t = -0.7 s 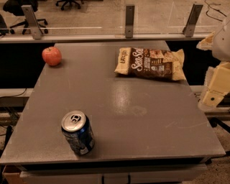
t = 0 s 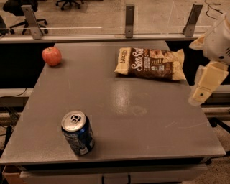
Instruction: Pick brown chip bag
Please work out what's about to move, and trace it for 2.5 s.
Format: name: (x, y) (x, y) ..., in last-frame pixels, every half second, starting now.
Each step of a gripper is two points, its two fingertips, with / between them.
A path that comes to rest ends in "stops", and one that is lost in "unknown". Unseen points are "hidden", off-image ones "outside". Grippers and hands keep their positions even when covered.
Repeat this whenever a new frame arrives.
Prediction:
robot gripper: (193, 103)/(190, 47) (173, 89)/(175, 43) (158, 78)/(164, 40) (150, 74)/(156, 46) (146, 70)/(151, 54) (147, 63)/(150, 53)

